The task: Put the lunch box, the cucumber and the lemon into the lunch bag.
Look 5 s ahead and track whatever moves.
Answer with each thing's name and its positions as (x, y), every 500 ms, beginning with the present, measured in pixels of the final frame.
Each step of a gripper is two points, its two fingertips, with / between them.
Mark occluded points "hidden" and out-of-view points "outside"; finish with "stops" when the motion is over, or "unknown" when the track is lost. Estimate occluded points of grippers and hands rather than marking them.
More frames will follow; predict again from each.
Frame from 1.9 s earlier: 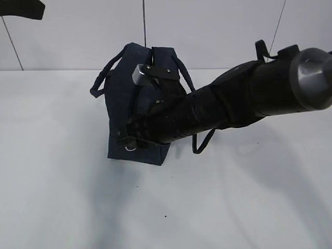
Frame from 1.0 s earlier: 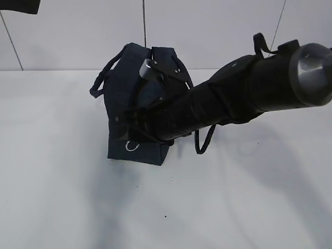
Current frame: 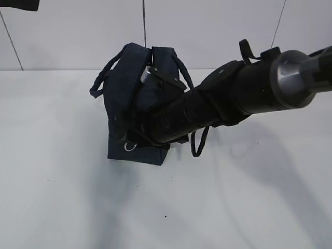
navy fabric lunch bag: (141, 104) (140, 103) (140, 103) (141, 104) (142, 104) (141, 105) (141, 105) (137, 104) (132, 108) (133, 112) (135, 112)
robot's left gripper: outside/(34, 1) (21, 0)/(35, 2) (22, 2)/(36, 4) (22, 3)/(36, 5) (23, 3)/(36, 5) (23, 3)/(36, 5) (26, 24)/(40, 27) (40, 63)/(53, 66) (68, 83)/(79, 84) (94, 105)/(104, 105) (94, 106)/(107, 107)
robot's right gripper: (116, 139)/(135, 144) (119, 136)/(132, 140) (125, 137)/(127, 138) (126, 147)/(128, 147) (124, 155)/(124, 155) (123, 154)/(123, 154) (128, 139)/(128, 139) (130, 118)/(130, 118) (133, 105)/(133, 105) (136, 102)/(136, 102) (136, 98)/(136, 98)

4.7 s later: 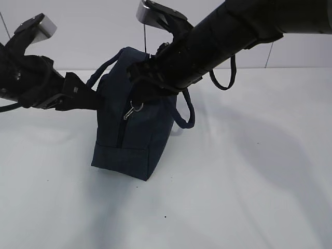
navy fabric lunch bag: (134, 112) (135, 112) (137, 112) (138, 111) (138, 110) (138, 108) (138, 105) (138, 105) (137, 104) (137, 105) (137, 108)
robot's left gripper: (93, 104)/(103, 104) (104, 112)/(117, 114) (113, 111)/(114, 111) (114, 110)/(114, 110) (116, 111)/(116, 111) (115, 112)/(117, 112) (110, 113)/(123, 116) (107, 119)/(121, 122) (115, 126)/(116, 126) (116, 135)/(116, 135) (117, 138)/(117, 138)
robot's right gripper: (136, 99)/(136, 99) (136, 97)/(136, 97) (136, 93)/(136, 93) (137, 77)/(137, 77) (137, 71)/(137, 71) (137, 70)/(137, 70) (138, 66)/(138, 66) (139, 66)/(139, 66) (138, 65)/(138, 65) (138, 63)/(138, 63) (139, 58)/(139, 58)

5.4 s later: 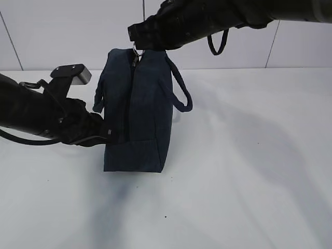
navy fabric lunch bag: (137, 111) (140, 118) (141, 127) (140, 133) (139, 134) (139, 135) (137, 133) (136, 133) (135, 133) (133, 134) (126, 127)
robot's left gripper: (117, 141)/(117, 141) (121, 152)/(121, 152) (118, 167)/(118, 167) (114, 175)/(114, 175) (114, 176)/(114, 176) (113, 177)/(114, 177) (108, 166)/(119, 169) (83, 91)/(95, 91) (106, 81)/(118, 79) (118, 93)/(121, 93) (119, 84)/(119, 84)
robot's right gripper: (142, 43)/(142, 43) (146, 35)/(146, 35) (154, 40)/(154, 40) (150, 48)/(150, 48) (147, 49)/(147, 49) (147, 53)/(147, 53) (146, 56)/(146, 56) stops

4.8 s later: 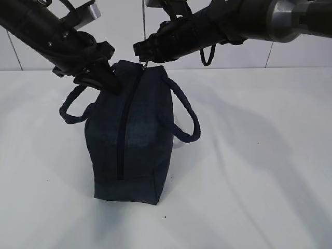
navy fabric lunch bag: (130, 132) (117, 117) (115, 110) (124, 107) (129, 104) (129, 102) (127, 102) (130, 107) (141, 109) (154, 103) (164, 107)
robot's left gripper: (120, 92)/(120, 92) (111, 73)/(111, 73) (117, 73)/(117, 73) (126, 62)/(126, 62) (130, 51)/(130, 51) (132, 44)/(132, 44) (132, 43)/(133, 43) (132, 54)/(132, 54) (141, 63)/(141, 63) (166, 49)/(166, 49) (154, 67)/(154, 67)
robot's right gripper: (145, 57)/(145, 57) (148, 49)/(148, 49) (153, 43)/(153, 43) (159, 41)/(159, 41) (159, 41)/(159, 41) (157, 41)/(157, 41) (156, 40)/(156, 40) (156, 37)/(162, 37) outside/(179, 2) outside outside

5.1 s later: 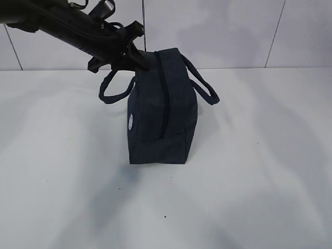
robot's left gripper: (149, 67)/(149, 67) (133, 78)/(141, 73) (108, 55)/(123, 48) outside outside outside stops

